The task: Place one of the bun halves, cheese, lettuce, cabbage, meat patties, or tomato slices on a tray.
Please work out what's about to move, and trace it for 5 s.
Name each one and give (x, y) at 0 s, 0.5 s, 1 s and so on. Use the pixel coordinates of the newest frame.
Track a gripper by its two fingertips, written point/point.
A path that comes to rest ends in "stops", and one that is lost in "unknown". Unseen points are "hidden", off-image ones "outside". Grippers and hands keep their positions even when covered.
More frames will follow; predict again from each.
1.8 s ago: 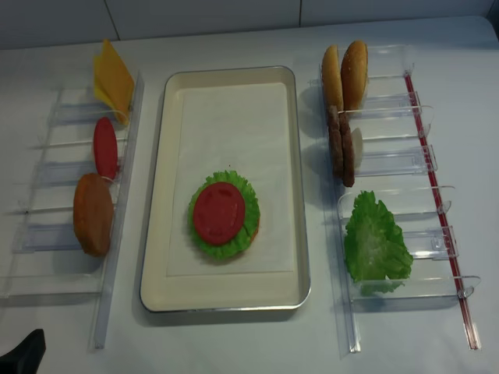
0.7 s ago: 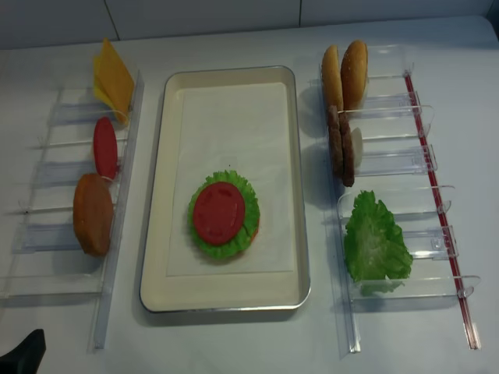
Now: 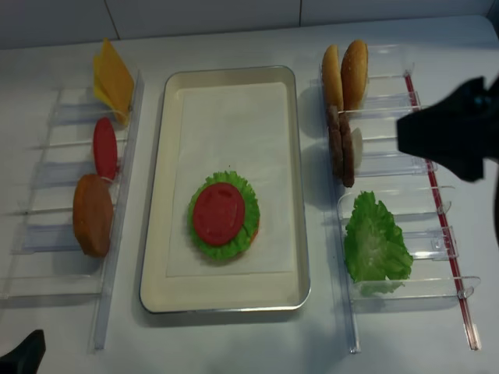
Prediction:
brown meat patty: (335, 142) (335, 142) (335, 142) (335, 142) (335, 142) (335, 142) (337, 141) (333, 113) (334, 111) (336, 151) (299, 214)
right gripper: (398, 122)/(399, 148) (333, 105)/(339, 122) (313, 97)/(334, 97) (319, 114)/(346, 109) (316, 121)/(343, 114) (320, 123)/(342, 118) (327, 119)/(341, 117) (325, 86)/(337, 85) (324, 77)/(336, 79) (324, 110)/(333, 117) (296, 172)/(302, 184)

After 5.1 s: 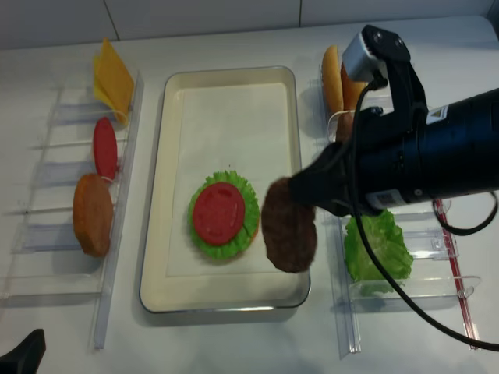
brown meat patty: (288, 225) (265, 214) (242, 203) (223, 195) (221, 202) (219, 209) (221, 205) (223, 201) (223, 199) (226, 203) (227, 206)
right gripper: (287, 184)/(293, 196) (267, 172)/(273, 185) (248, 161)/(252, 173) (232, 153)/(236, 165) (229, 160)/(234, 172) (227, 167)/(232, 180) (229, 164)/(234, 176) (232, 160)/(236, 172) (231, 156)/(237, 170) (230, 149)/(245, 172) (235, 146)/(258, 165)

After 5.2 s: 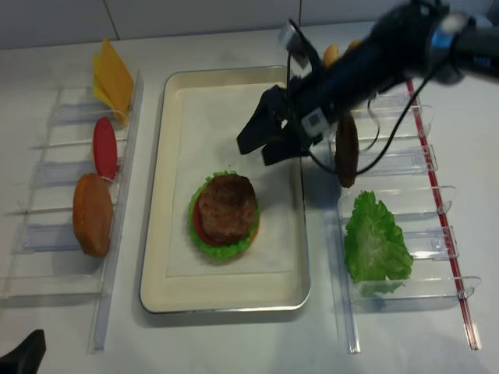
right gripper: (240, 146)/(265, 159) (272, 71)/(308, 62) (368, 54)/(387, 53) (436, 165)/(442, 180) (466, 277)/(469, 294) (482, 322)/(485, 340) (491, 347)/(493, 365) outside outside outside outside

